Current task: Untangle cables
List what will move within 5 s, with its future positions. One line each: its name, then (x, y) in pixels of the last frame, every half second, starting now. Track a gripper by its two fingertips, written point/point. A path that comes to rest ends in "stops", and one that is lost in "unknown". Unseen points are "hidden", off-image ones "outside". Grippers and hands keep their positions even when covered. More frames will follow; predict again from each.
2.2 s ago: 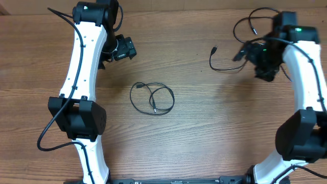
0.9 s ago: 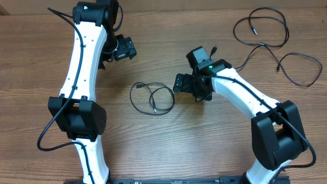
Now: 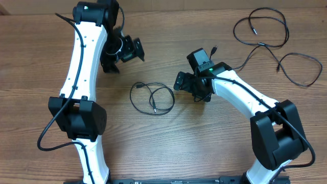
robot's left gripper: (121, 72)/(144, 61) (139, 84)/(164, 80) (117, 97)/(145, 92) (132, 93)/(150, 89) (146, 100)/(154, 99) (148, 94)/(157, 92) (147, 90)/(154, 88) stops
robot's right gripper: (176, 87)/(197, 95) (176, 88)/(197, 96) (176, 86)/(197, 93) (176, 88)/(197, 95) (176, 87)/(197, 93) (177, 86)/(198, 93) (177, 86)/(198, 92) (176, 87)/(197, 93) (173, 93)/(191, 97) (168, 97)/(186, 101) (171, 102)/(187, 105)

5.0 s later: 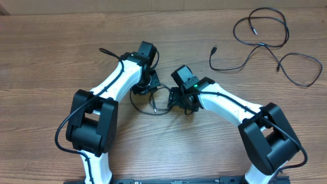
short black USB cable: (152, 99) (152, 99) (152, 99) (152, 100) (152, 100) (151, 100) (148, 98) (144, 96) (144, 96) (142, 89) (130, 80)
robot's left gripper: (148, 91)/(152, 90) (148, 92)/(152, 90) (150, 91)/(150, 91) (144, 95)/(157, 90) (145, 93)/(157, 89) (151, 93)/(151, 93) (151, 83)/(151, 83) (149, 80)/(150, 80) (150, 78)/(150, 78) (150, 66)/(150, 66) (142, 55)/(142, 55)
robot's right gripper: (171, 102)/(187, 105) (173, 103)/(186, 106) (175, 102)/(182, 104) (176, 102)/(182, 104) (176, 102)/(182, 104) (176, 102)/(182, 103) (176, 102)/(181, 103) (164, 100)/(171, 102) (158, 106)/(164, 107) (167, 108)/(172, 109) (167, 106)/(173, 108)

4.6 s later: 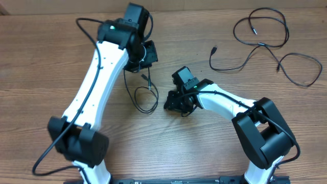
short black USB cable: (142, 88) (127, 78) (126, 81) (128, 80) (131, 80) (135, 82) (136, 82) (137, 82) (137, 83) (140, 85) (143, 87)
robot's left gripper: (149, 64)/(149, 64) (138, 53)/(138, 53) (121, 68)/(121, 68) (135, 64)/(136, 64) (134, 65)/(134, 65) (148, 62)/(148, 62) (155, 65)/(155, 65) (155, 64)/(155, 64) (155, 64)/(155, 64) (154, 67)/(154, 67) (147, 67)/(149, 66)
robot's right gripper: (167, 108)/(172, 109) (166, 106)/(174, 107) (160, 102)/(176, 105) (151, 99)/(170, 101) (151, 99)/(170, 101) (151, 94)/(170, 98) (148, 87)/(165, 96) (144, 85)/(156, 95) (141, 86)/(152, 96) (145, 89)/(146, 90) (156, 92)/(156, 92)

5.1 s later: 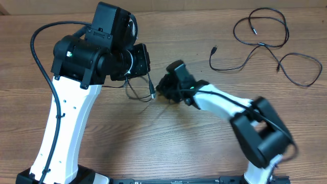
short black USB cable: (143, 88) (165, 106) (179, 114) (188, 116) (195, 118) (202, 121) (206, 123) (204, 122) (204, 122) (202, 122) (200, 123)
robot's left gripper: (145, 66)/(148, 66) (129, 73)/(155, 65) (126, 76)/(156, 67) (125, 79)/(155, 70) (120, 83)/(150, 74) (123, 84)/(152, 76) (125, 84)/(154, 76) (122, 81)/(153, 73) (104, 88)/(137, 80) (80, 101)/(116, 92) (96, 105)/(129, 98)
robot's right gripper: (159, 88)/(159, 88) (198, 89)/(198, 89) (222, 94)/(222, 94) (231, 99)/(231, 99) (242, 101)/(242, 101) (253, 103)/(253, 103) (251, 107)/(251, 107) (247, 107)/(247, 107) (244, 106)/(244, 106) (239, 106)/(239, 106) (234, 108)/(234, 108)

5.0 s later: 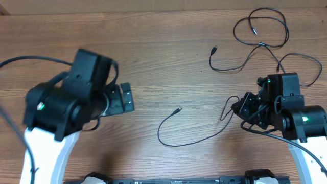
short black USB cable: (200, 123) (195, 111) (194, 103) (195, 101) (195, 101) (194, 104) (193, 108) (189, 110) (179, 104) (174, 102) (163, 100)
robot's left gripper: (96, 105)/(129, 98) (130, 103)/(156, 102) (154, 113)/(180, 122) (169, 115)/(190, 123) (181, 120)/(200, 129) (188, 122)/(204, 130) (193, 129)/(194, 129) (182, 124)/(182, 124) (158, 102)/(158, 102) (151, 96)/(151, 96) (160, 98)/(160, 98)
robot's right gripper: (234, 108)/(234, 108) (226, 91)/(226, 91) (226, 81)/(226, 81) (230, 76)/(230, 76) (230, 76)/(230, 76) (230, 76)/(230, 76) (231, 77)/(231, 77) (243, 86)/(243, 86) (254, 93)/(254, 94) (250, 107)/(257, 116) (237, 102)/(257, 122)

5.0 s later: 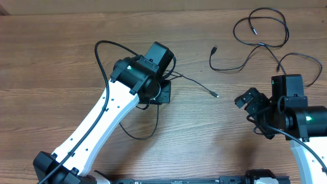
short black USB cable: (163, 100) (166, 101) (177, 107) (190, 107) (184, 105) (180, 103) (183, 105) (185, 107) (187, 111) (186, 112) (186, 116)
robot's left gripper: (160, 98)/(160, 98) (160, 98)/(160, 98) (176, 105)/(176, 106) (185, 105)/(185, 105) (178, 101)/(178, 101) (174, 100)/(175, 100) (179, 104)/(180, 104) (180, 105)/(180, 105) (187, 110)/(187, 110) (186, 113)/(186, 113) (188, 121)/(188, 121)
robot's right gripper: (237, 102)/(257, 122) (236, 102)/(256, 121) (229, 100)/(249, 116) (224, 100)/(244, 114) (220, 99)/(240, 114) (214, 103)/(233, 116) (221, 105)/(241, 115) (221, 104)/(242, 114) (214, 102)/(235, 115) (213, 98)/(234, 110) (219, 95)/(241, 108)

